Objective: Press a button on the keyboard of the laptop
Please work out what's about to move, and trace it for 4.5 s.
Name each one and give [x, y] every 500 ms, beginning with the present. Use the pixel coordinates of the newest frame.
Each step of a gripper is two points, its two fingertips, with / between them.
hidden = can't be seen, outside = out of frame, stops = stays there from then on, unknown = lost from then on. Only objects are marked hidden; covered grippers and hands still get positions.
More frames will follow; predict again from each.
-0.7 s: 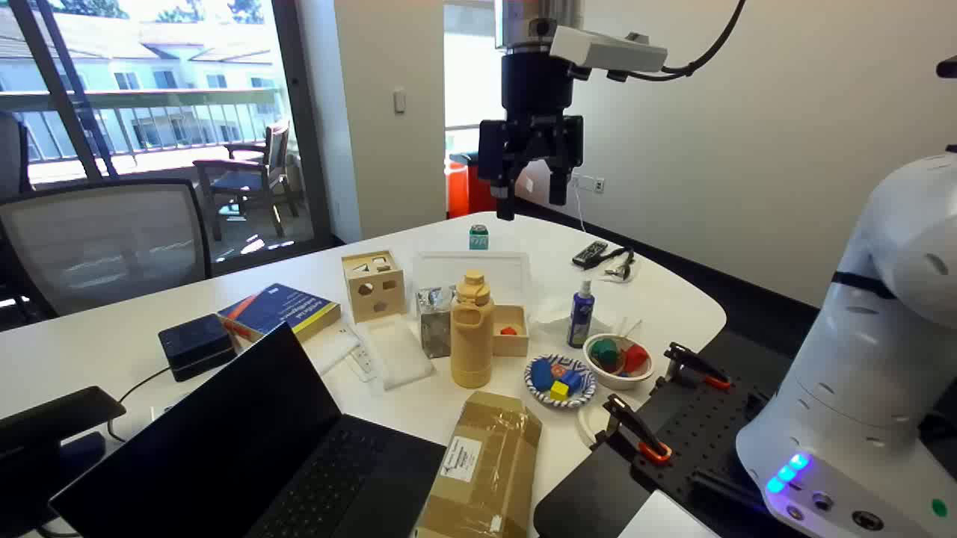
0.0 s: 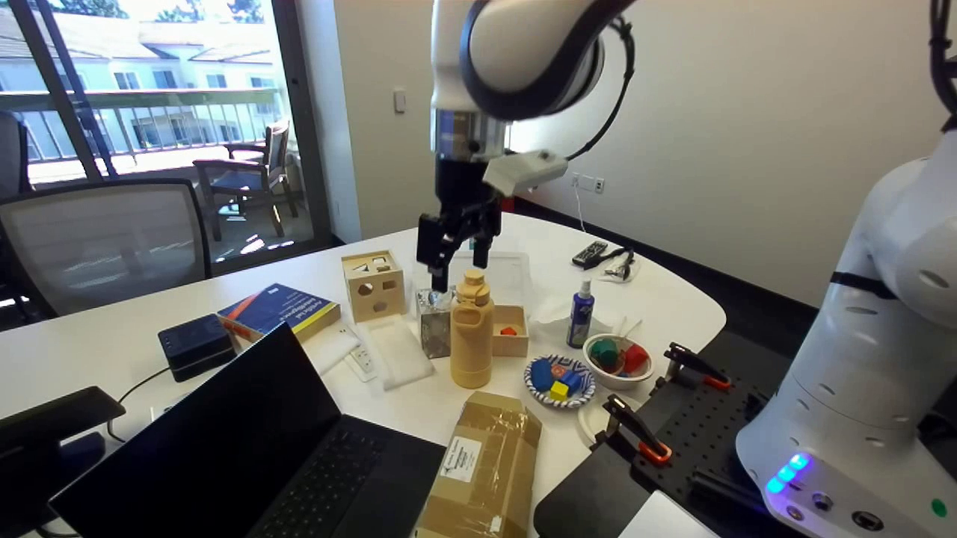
gripper: [476, 267]/[440, 288] [412, 349]/[381, 383] [337, 429]/[301, 470] [309, 476]/[294, 492] [309, 503]/[308, 503] [320, 511]/[319, 511] [324, 518]/[323, 519] [325, 518]/[324, 519] [321, 511]/[320, 512] [333, 450]/[308, 470]

